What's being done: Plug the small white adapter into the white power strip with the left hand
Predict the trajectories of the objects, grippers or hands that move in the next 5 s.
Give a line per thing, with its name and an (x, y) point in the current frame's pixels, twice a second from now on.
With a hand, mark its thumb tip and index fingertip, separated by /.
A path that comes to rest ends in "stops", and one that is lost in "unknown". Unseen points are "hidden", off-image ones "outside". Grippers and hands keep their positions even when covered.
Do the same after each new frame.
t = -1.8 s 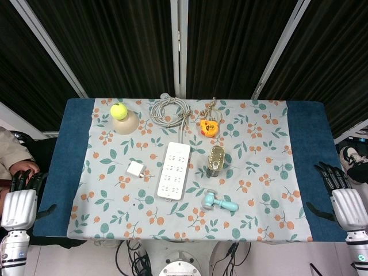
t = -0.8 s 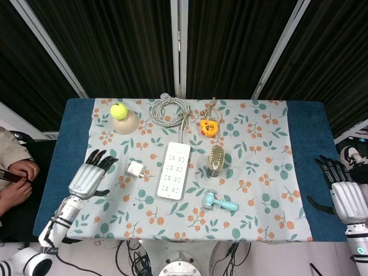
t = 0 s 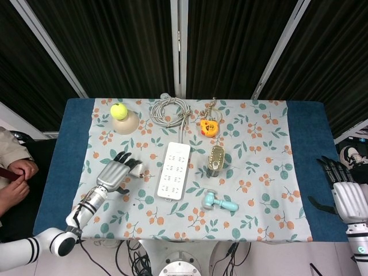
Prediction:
small white adapter: (136, 169) (137, 167) (138, 168) (136, 167) (135, 167) (133, 166) (124, 169) (123, 174) stops
left robot hand: (129, 191)/(142, 162) (133, 188)/(144, 160) (139, 182)/(144, 159) (137, 175)/(139, 155) (135, 173)/(136, 156) (133, 172)/(133, 160) (123, 174)/(126, 162) (122, 178)/(127, 167) (124, 183)/(129, 167) (125, 185)/(127, 167) (125, 184)/(126, 169)
right robot hand: (308, 197)/(317, 159) (310, 198)/(319, 160) (312, 199)/(321, 161) (313, 200)/(323, 162) (314, 200)/(324, 163) (315, 200)/(325, 163) (315, 201)/(325, 163) (315, 201)/(326, 164) (318, 198)/(328, 160) stops
person's left hand: (22, 173)/(26, 179) (21, 172)/(25, 179) (19, 173)/(24, 179) (15, 172)/(23, 180) (11, 173)/(23, 182) (11, 174)/(22, 183) (13, 174)/(23, 183) stops
person's right hand: (24, 176)/(26, 182) (21, 176)/(25, 182) (21, 175)/(25, 182) (19, 174)/(23, 182) (16, 175)/(20, 181) (15, 175)/(20, 182) (18, 176)/(22, 182) stops

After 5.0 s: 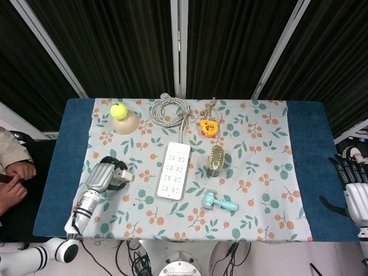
small white adapter: (124, 175) (125, 173) (143, 173) (157, 172) (160, 172) (162, 173) (163, 173) (164, 173) (166, 173) stops
left robot hand: (125, 184)/(126, 169) (125, 179)/(124, 167) (144, 178)/(145, 167) (158, 178)/(163, 167) (161, 178)/(165, 167) (162, 179)/(167, 168) (164, 179)/(168, 168) (164, 178)/(170, 168) (165, 178)/(172, 167) (165, 180)/(174, 166) (163, 182)/(176, 161)
person's left hand: (14, 175)/(21, 179) (16, 175)/(22, 178) (16, 174)/(22, 178) (16, 173)/(22, 180) (16, 174)/(22, 182) (15, 175)/(22, 183) (11, 181)/(25, 185) (8, 184)/(29, 185) (6, 183)/(26, 187) stops
person's right hand: (18, 176)/(22, 184) (16, 179)/(21, 181) (15, 178)/(21, 181) (16, 177)/(21, 183) (16, 176)/(20, 182) (18, 177)/(23, 181) (26, 183)/(34, 181) (26, 185)/(37, 176) (23, 184)/(34, 173) stops

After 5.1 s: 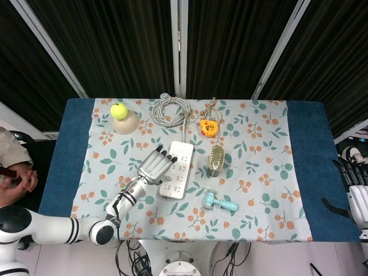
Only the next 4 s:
left robot hand: (163, 182)/(177, 159) (175, 174)/(175, 167) (182, 167)/(178, 165) (185, 164)/(181, 163) (186, 164)/(182, 164) (187, 167)/(183, 166) (189, 170)/(185, 168) (189, 169)/(185, 167) (160, 154)/(157, 155)
right robot hand: (321, 198)/(332, 160) (324, 195)/(335, 157) (326, 195)/(337, 155) (326, 195)/(337, 156) (327, 196)/(338, 157) (327, 196)/(338, 157) (328, 196)/(339, 158) (328, 197)/(340, 158) (323, 196)/(333, 157)

